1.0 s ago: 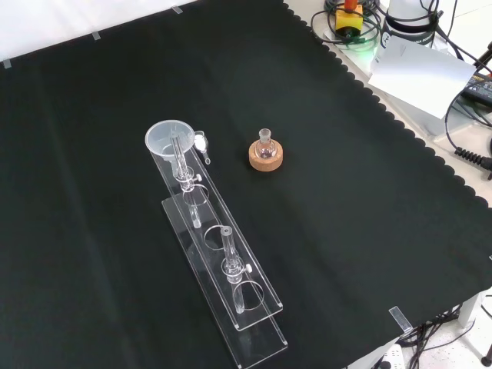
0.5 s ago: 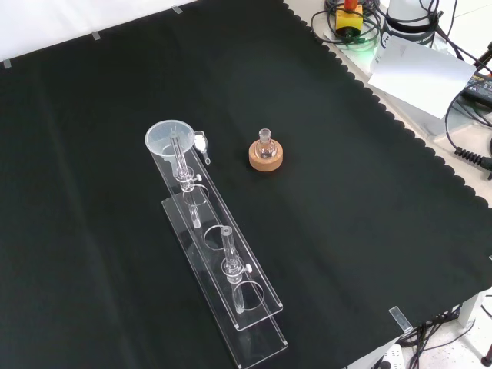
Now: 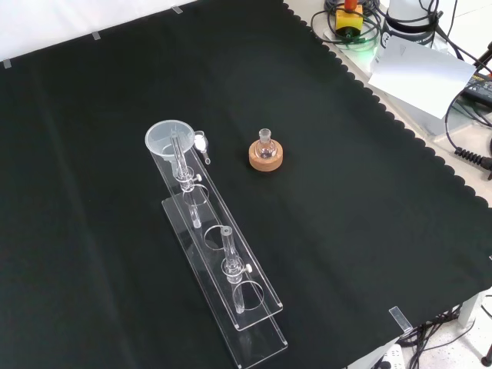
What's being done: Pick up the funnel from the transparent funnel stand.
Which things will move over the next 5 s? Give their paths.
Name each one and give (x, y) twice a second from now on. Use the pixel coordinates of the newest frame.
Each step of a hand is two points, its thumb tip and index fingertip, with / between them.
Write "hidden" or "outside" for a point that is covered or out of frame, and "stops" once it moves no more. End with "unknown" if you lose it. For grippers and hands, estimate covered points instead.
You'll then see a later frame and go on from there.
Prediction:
white five-fingered robot hand: outside outside outside (191, 19)/(141, 16) (194, 65)/(137, 62) (201, 98)/(135, 99) (215, 117)/(138, 124) (222, 126)/(144, 137) (218, 135)/(138, 147) (211, 138)/(134, 151) (205, 138)/(129, 151)

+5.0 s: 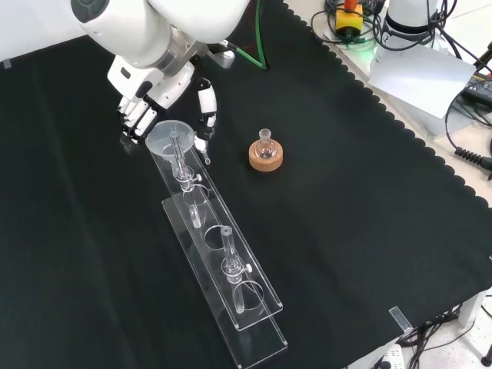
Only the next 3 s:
translucent plastic funnel: (171, 143) (171, 143) (170, 143) (170, 143) (172, 140) (183, 127) (178, 89)
white five-fingered robot hand: (205, 138)/(129, 151) (202, 140)/(128, 152) (202, 142)/(130, 155) (201, 141)/(134, 155) (204, 138)/(141, 147) (216, 124)/(152, 132) (212, 90)/(142, 89)

